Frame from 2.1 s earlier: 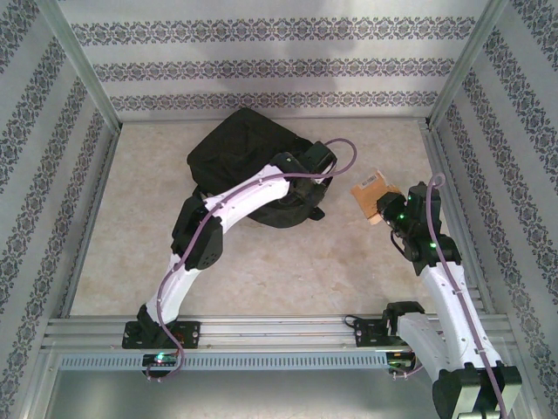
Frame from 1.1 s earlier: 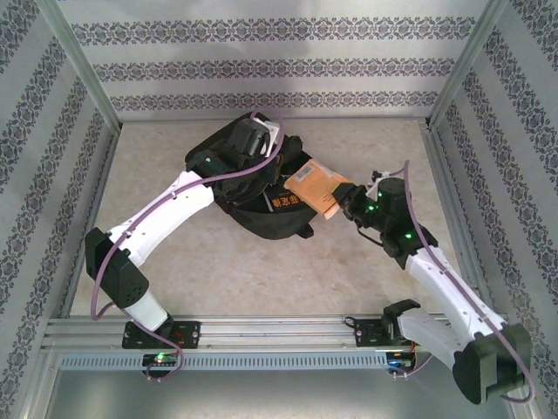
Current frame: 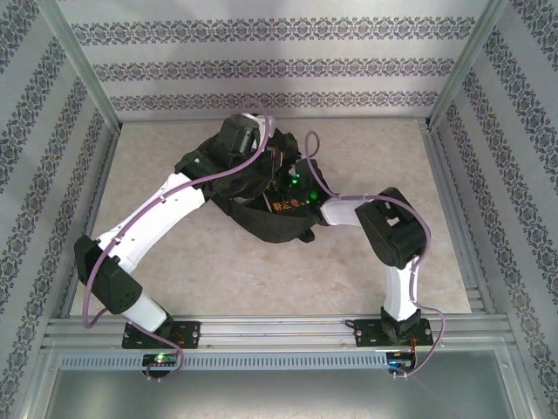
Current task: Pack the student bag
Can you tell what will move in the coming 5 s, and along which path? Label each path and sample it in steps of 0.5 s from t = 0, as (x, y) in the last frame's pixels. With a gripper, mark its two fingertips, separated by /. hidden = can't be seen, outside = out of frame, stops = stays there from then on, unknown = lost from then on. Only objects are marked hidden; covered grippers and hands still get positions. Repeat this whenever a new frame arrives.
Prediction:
robot's left gripper: (279, 157)/(279, 157) (277, 159)/(278, 159) (283, 165)/(284, 165) (245, 157)/(262, 154) (174, 203)/(187, 188) (173, 220)/(183, 203) (177, 217)/(186, 202) (184, 215)/(193, 197) (198, 199)/(208, 181) (211, 181)/(211, 181) (211, 182)/(212, 182)
robot's right gripper: (259, 170)/(260, 174) (258, 174)/(265, 186) (305, 189)/(316, 200) (306, 180)/(323, 181) (222, 194)/(238, 188) (218, 198)/(230, 194) (212, 199)/(223, 195) (225, 203)/(225, 203) (231, 200)/(231, 200) (233, 205)/(233, 205) (248, 213)/(248, 213)

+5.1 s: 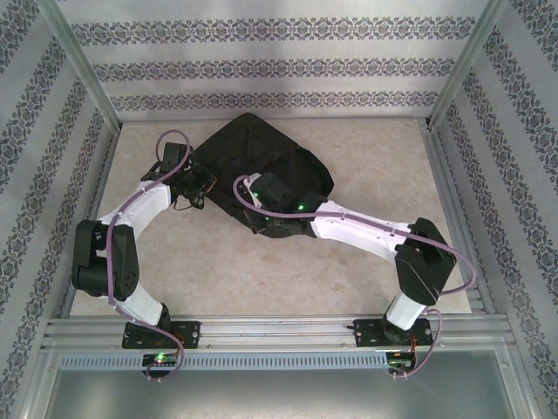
black backpack: (258, 176) (258, 176) (258, 176) (258, 176) (258, 176) (258, 176) (259, 176) (259, 179) (258, 184) (257, 188) (254, 191)
robot's left gripper: (212, 182)/(212, 182) (208, 182)/(209, 182) (209, 183)/(209, 183) (210, 183)/(210, 182) (210, 183)/(211, 183) (209, 183)/(209, 183) (210, 184)/(211, 184) (210, 184)/(210, 184) (209, 184)/(209, 183) (186, 189)/(200, 173) (205, 237)/(213, 228)
robot's right gripper: (251, 213)/(251, 213) (260, 216)/(260, 216) (247, 195)/(263, 194) (246, 209)/(258, 209) (240, 215)/(249, 215) (248, 214)/(248, 214) (259, 219)/(259, 219) (261, 215)/(261, 215) (275, 224)/(275, 224) (247, 234)/(247, 234) (233, 243)/(233, 243)

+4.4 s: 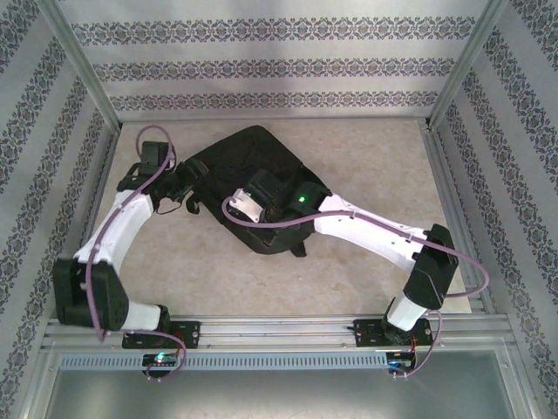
black backpack: (258, 188) (254, 190) (251, 193) (250, 194) (250, 195) (250, 194) (250, 193) (249, 193) stops
robot's left gripper: (191, 187)/(204, 173) (201, 235)/(208, 225) (210, 231)/(217, 223) (218, 226)/(218, 225) (217, 227)/(218, 226) (216, 220)/(217, 220) (213, 219)/(213, 219) (215, 217)/(215, 217) (198, 223)/(214, 211) (210, 241)/(220, 228) (225, 234)/(226, 234)
robot's right gripper: (254, 229)/(254, 229) (233, 242)/(233, 242) (233, 244)/(233, 244) (234, 245)/(234, 245) (248, 248)/(248, 248) (241, 233)/(241, 233) (248, 243)/(248, 243) (255, 236)/(255, 236) (233, 239)/(233, 239) (234, 238)/(234, 238) (238, 241)/(238, 241)

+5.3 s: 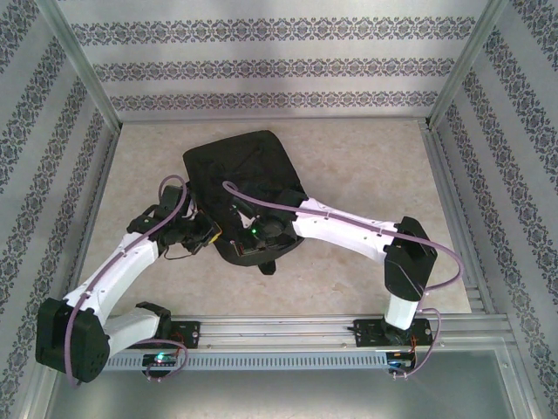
black backpack: (244, 196) (243, 197) (244, 197) (242, 199) (241, 201) (240, 202) (240, 201) (240, 201) (241, 201) (238, 202) (233, 203)
robot's left gripper: (218, 233)/(218, 233) (214, 235)/(214, 235) (210, 229)/(210, 229) (197, 237)/(211, 225) (193, 260)/(207, 241) (202, 255)/(211, 240) (211, 243)/(214, 239) (210, 237)/(210, 237) (201, 237)/(202, 236) (188, 206)/(195, 201) (177, 230)/(188, 219)
robot's right gripper: (243, 251)/(243, 251) (253, 250)/(253, 250) (250, 241)/(250, 241) (235, 249)/(235, 249) (213, 240)/(213, 240) (233, 252)/(233, 252) (232, 253)/(232, 253) (243, 256)/(243, 256) (253, 252)/(253, 252) (211, 248)/(211, 248) (208, 236)/(208, 236)

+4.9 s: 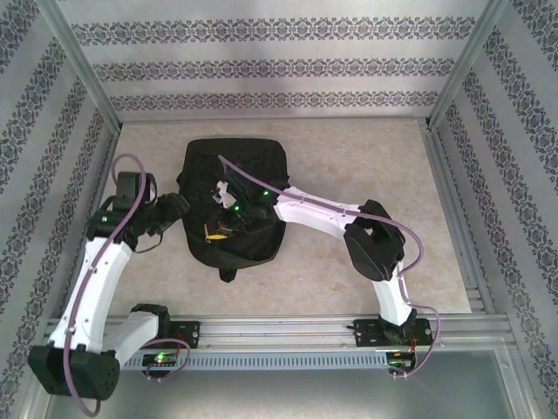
black backpack: (233, 203) (233, 203) (233, 203) (233, 203) (233, 203) (231, 201) (229, 198) (228, 196) (225, 196) stops
robot's left gripper: (173, 217)/(184, 207) (186, 246)/(194, 235) (193, 239)/(194, 239) (193, 238)/(194, 237) (190, 237)/(190, 237) (176, 233)/(177, 232) (162, 219)/(177, 205) (193, 255)/(202, 240) (206, 247)/(207, 246) (192, 243)/(192, 243) (186, 247)/(187, 246)
robot's right gripper: (208, 235)/(208, 235) (207, 235)/(207, 235) (212, 246)/(212, 246) (231, 260)/(231, 260) (243, 257)/(243, 257) (262, 259)/(262, 259) (224, 244)/(224, 244) (223, 245)/(223, 245) (227, 247)/(227, 247) (243, 248)/(243, 248) (260, 236)/(260, 236)

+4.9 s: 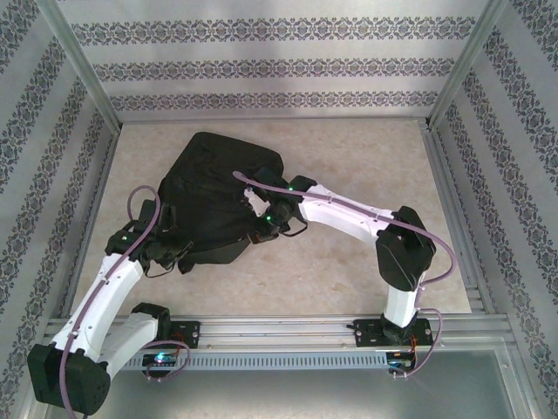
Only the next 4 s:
black backpack: (220, 197) (230, 200) (241, 203) (246, 204) (245, 203) (243, 201) (245, 200) stops
robot's left gripper: (186, 247)/(187, 246) (197, 246)/(198, 245) (247, 256)/(248, 256) (235, 236)/(263, 238) (161, 204)/(195, 204) (153, 208)/(183, 203) (158, 192)/(187, 189) (152, 204)/(183, 200) (152, 203)/(182, 199)
robot's right gripper: (255, 240)/(255, 240) (280, 210)/(280, 210) (308, 204)/(317, 206) (314, 182)/(346, 183) (347, 181)/(381, 178) (369, 207)/(398, 210) (363, 185)/(393, 187) stops

